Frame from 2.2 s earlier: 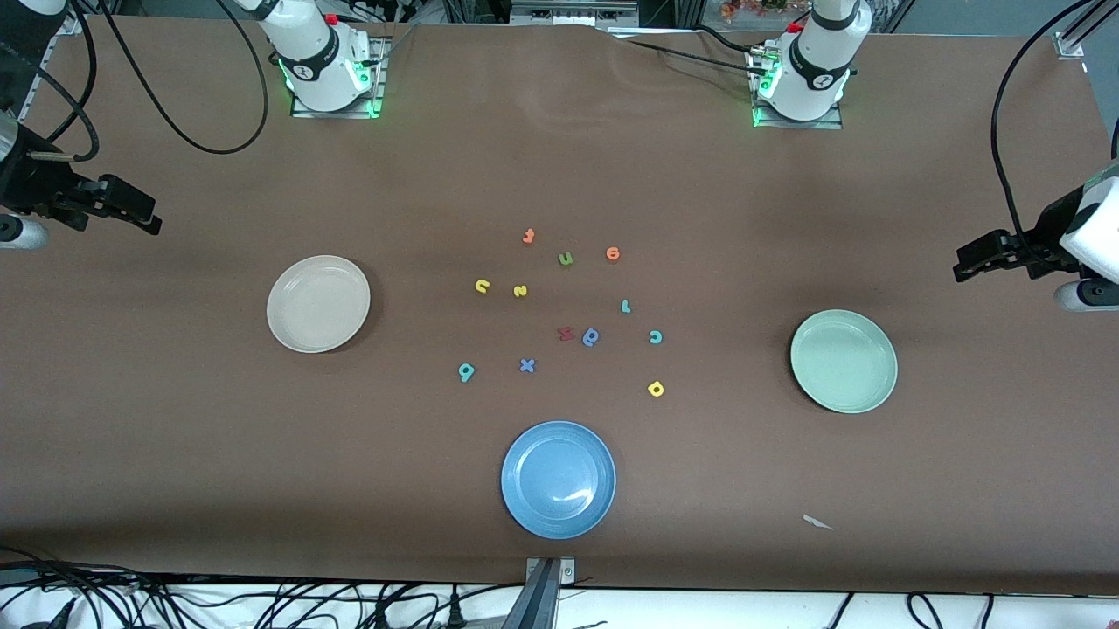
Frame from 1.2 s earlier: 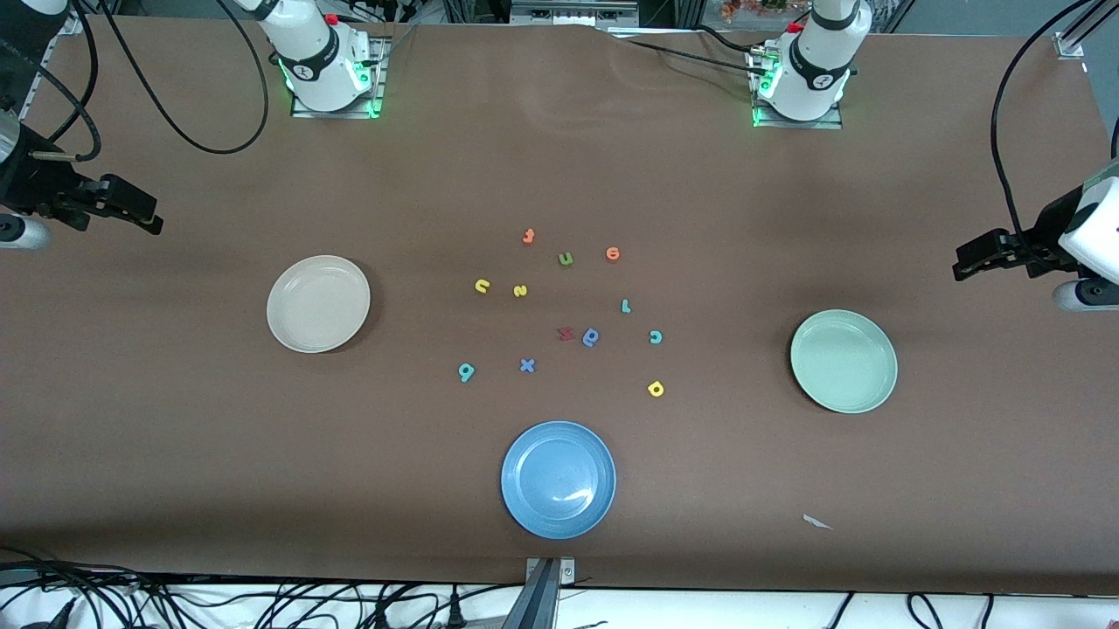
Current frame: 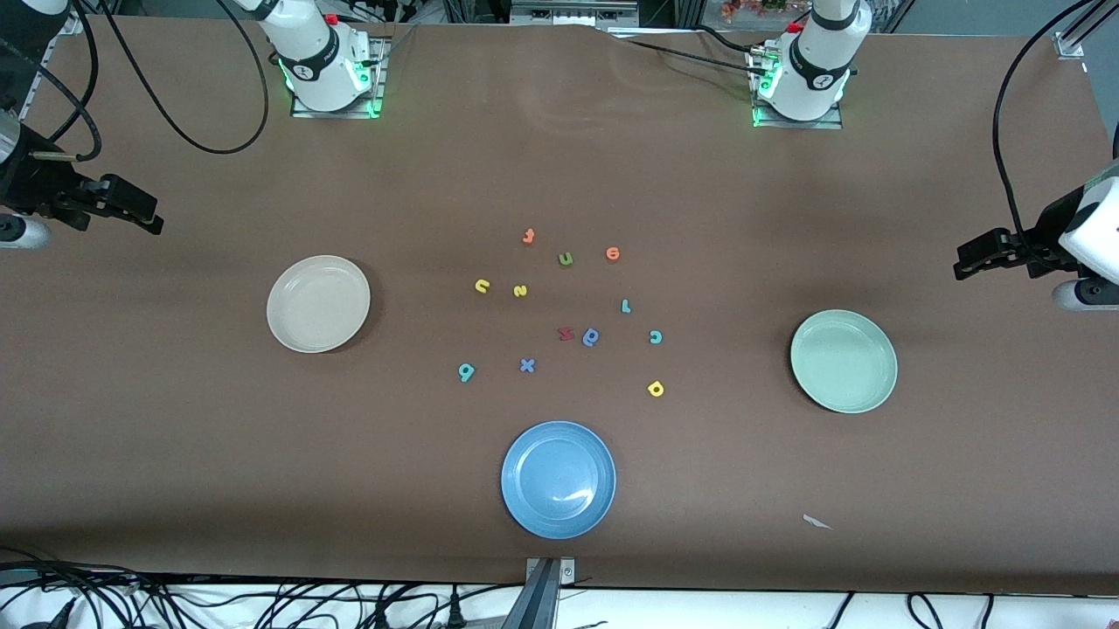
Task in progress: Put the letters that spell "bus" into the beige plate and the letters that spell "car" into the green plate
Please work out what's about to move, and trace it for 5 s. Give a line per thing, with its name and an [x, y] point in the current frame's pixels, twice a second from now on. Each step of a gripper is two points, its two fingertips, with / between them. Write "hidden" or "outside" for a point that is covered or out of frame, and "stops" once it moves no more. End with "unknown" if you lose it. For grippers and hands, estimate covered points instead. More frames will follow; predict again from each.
robot's left gripper: [957, 273]/[1026, 271] [957, 273]/[1025, 271] [957, 273]/[1025, 271] [957, 273]/[1025, 271] [957, 273]/[1025, 271] [957, 273]/[1025, 271] [957, 273]/[1026, 271] [957, 273]/[1026, 271] [954, 274]/[1021, 273] [857, 305]/[918, 303] [719, 347]/[771, 338]
robot's right gripper: [91, 225]/[158, 229] [91, 225]/[158, 229] [91, 225]/[158, 229] [93, 225]/[159, 228] [93, 225]/[159, 228] [92, 225]/[158, 229] [95, 225]/[162, 228] [94, 225]/[161, 228] [154, 236]/[218, 234] [279, 302]/[334, 292] [354, 363]/[404, 365]

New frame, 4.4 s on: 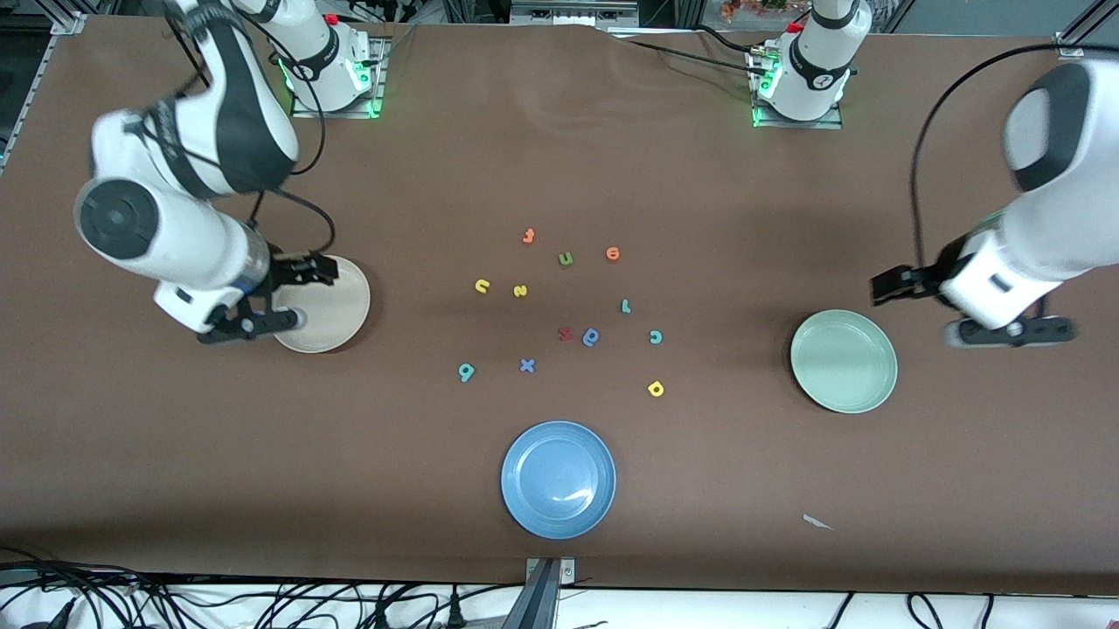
teal letter b: [465, 372] hidden hidden hidden hidden hidden hidden hidden hidden hidden [320, 292]
robot's left gripper: [875, 299]/[938, 297] [731, 345]/[784, 337] [652, 342]/[698, 335] [639, 334]/[683, 329] [634, 330]/[676, 325] [640, 330]/[670, 327] [642, 330]/[666, 327] [644, 333]/[661, 330] [649, 333]/[658, 332] [689, 334]/[699, 333] [816, 338]/[826, 337]
robot's right gripper: [271, 291]/[327, 282] [343, 363]/[394, 363] [428, 355]/[467, 377] [447, 359]/[469, 375] [454, 366]/[465, 373] [433, 361]/[445, 368] [333, 318]/[346, 323] [309, 287]/[326, 292] [313, 289]/[357, 303] [407, 270]/[444, 294] [466, 274]/[492, 287]

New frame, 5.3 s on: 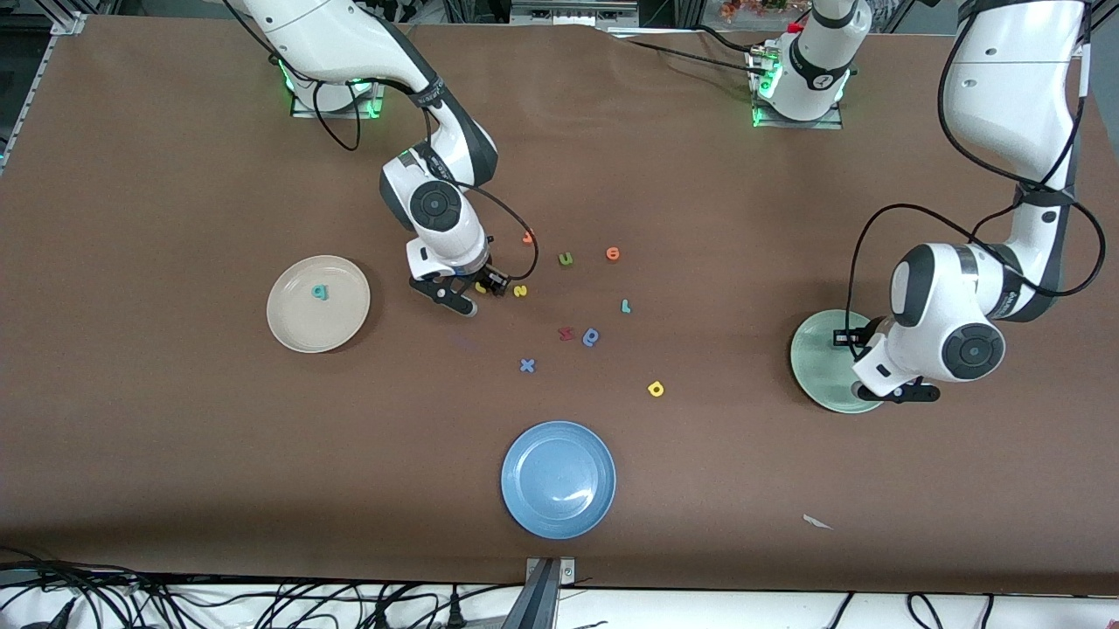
yellow letter u: [483, 285] [483, 288] hidden hidden hidden hidden [339, 280] stops
yellow letter s: [519, 290] [519, 290] [519, 290] [519, 290] [519, 290] [519, 290] [519, 290] hidden [519, 290] [519, 295] [464, 307]
robot's left gripper: [846, 335]/[860, 335] [794, 353]/[838, 349] [674, 341]/[717, 331] [618, 315]/[658, 304] [606, 302]/[643, 293] [611, 302]/[640, 295] [618, 303]/[631, 300] [623, 304]/[628, 302] [686, 322]/[692, 321] [815, 343]/[821, 342] [824, 355]/[850, 353]
robot's right gripper: [470, 279]/[495, 292] [479, 285]/[489, 291] [426, 292]/[438, 297] [327, 290]/[340, 293] [324, 279]/[348, 282] [362, 285]/[406, 295] [439, 279]/[476, 300] [501, 282]/[528, 306] [513, 284]/[531, 300] [516, 292]/[525, 300] [459, 302]/[469, 310]

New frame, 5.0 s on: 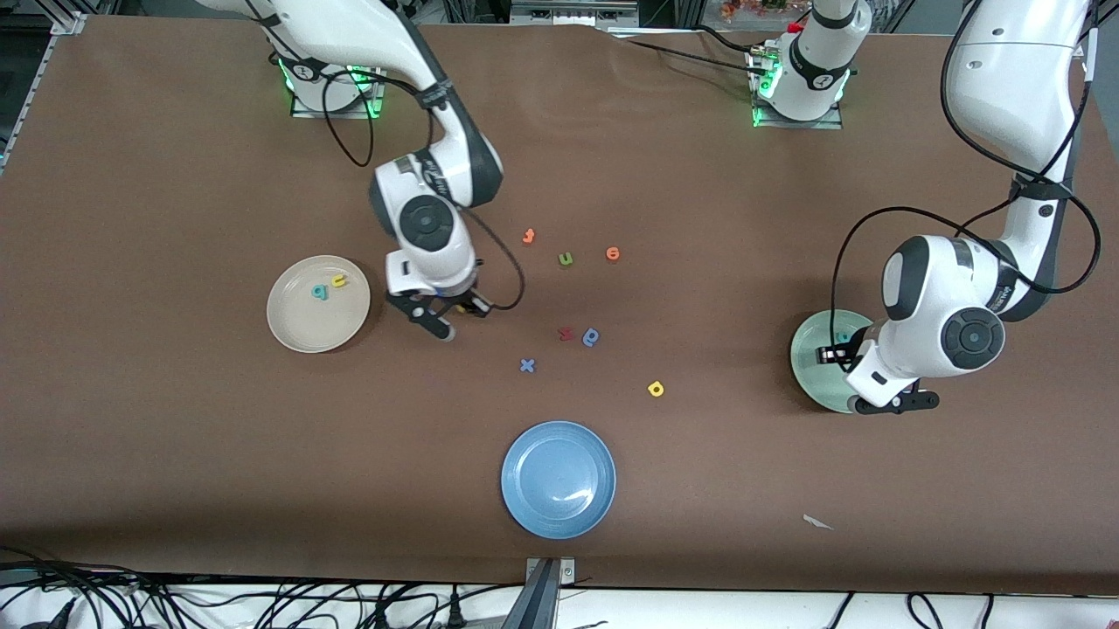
yellow letter s: [462, 308] hidden [290, 316] stops
yellow letter a: [656, 388] [656, 388] [656, 388] hidden hidden hidden hidden hidden hidden [818, 351] [818, 351]
robot's left gripper: [822, 357]/[849, 354] [729, 394]/[775, 377] [674, 406]/[712, 380] [638, 401]/[673, 374] [639, 396]/[666, 376] [649, 394]/[661, 384] [683, 384]/[694, 377] [798, 365]/[812, 361] [820, 349]/[843, 345] [855, 341]/[905, 331] [874, 336]/[928, 327]
robot's right gripper: [455, 302]/[465, 309] [340, 306]/[353, 310] [276, 312]/[299, 315] [272, 305]/[322, 310] [268, 300]/[326, 301] [210, 281]/[274, 280] [174, 245]/[241, 244] [114, 211]/[180, 214] [116, 211]/[183, 214] [110, 203]/[176, 207] [108, 203]/[175, 207]

